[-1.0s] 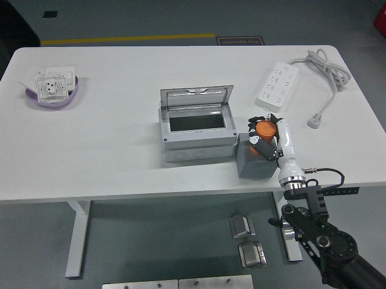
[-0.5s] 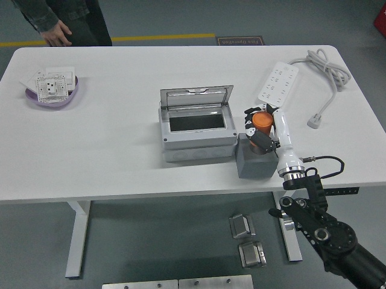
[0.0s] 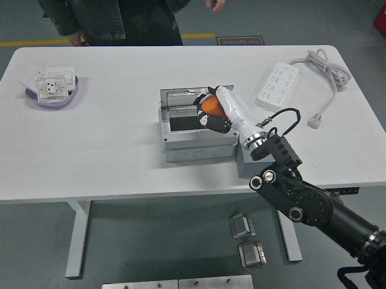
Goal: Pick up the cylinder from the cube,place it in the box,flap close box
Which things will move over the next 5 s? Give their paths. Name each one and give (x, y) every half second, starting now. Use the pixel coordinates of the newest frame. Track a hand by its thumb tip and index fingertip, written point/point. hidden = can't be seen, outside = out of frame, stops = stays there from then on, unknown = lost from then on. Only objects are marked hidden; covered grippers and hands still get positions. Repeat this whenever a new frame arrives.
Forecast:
orange cylinder: (217, 110) (204, 117) (199, 119) (192, 126) (188, 128) (188, 128) (188, 128) (188, 128) (188, 128) (188, 128) (186, 131)
white and black robot hand: (200, 114)/(195, 104) (188, 122)/(183, 113) (185, 125)/(180, 116) (179, 129)/(171, 99) (174, 124)/(172, 80) (176, 102)/(178, 60) (178, 98)/(184, 66) (175, 105)/(178, 73) (179, 105)/(184, 75) (184, 114)/(188, 84) (179, 138)/(179, 109)
human hand on the left: (86, 41)/(82, 48) (112, 23)/(114, 31) (123, 34)/(123, 40) (123, 39)/(121, 44) (124, 39)/(121, 44) (125, 38)/(123, 43) (125, 38)/(123, 43) (125, 36)/(124, 41) (131, 26)/(129, 31) (136, 22)/(135, 27) (138, 27)/(137, 31)
human hand on the right: (207, 7)/(214, 12) (180, 82)/(186, 89) (186, 79)/(190, 90) (187, 74)/(192, 90) (187, 73)/(191, 91) (187, 72)/(191, 93) (187, 72)/(191, 94) (186, 74)/(191, 97) (186, 75)/(190, 98) (185, 75)/(189, 98) (183, 76)/(188, 100)

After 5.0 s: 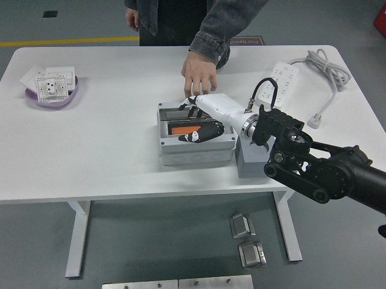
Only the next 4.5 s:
white and black robot hand: (179, 138)/(179, 109) (188, 137)/(189, 109) (203, 126)/(206, 99) (247, 104)/(254, 79) (311, 96)/(320, 75) (337, 91)/(348, 70) (340, 88)/(352, 67) (349, 87)/(361, 66) (355, 87)/(367, 66) (364, 83)/(376, 62)
human hand on the left: (138, 27)/(137, 31) (127, 19)/(127, 24) (100, 19)/(100, 25) outside outside outside outside outside outside outside
human hand on the right: (183, 76)/(188, 100) (184, 77)/(189, 104) (126, 60)/(134, 79) (44, 36)/(51, 43) outside outside outside outside outside outside

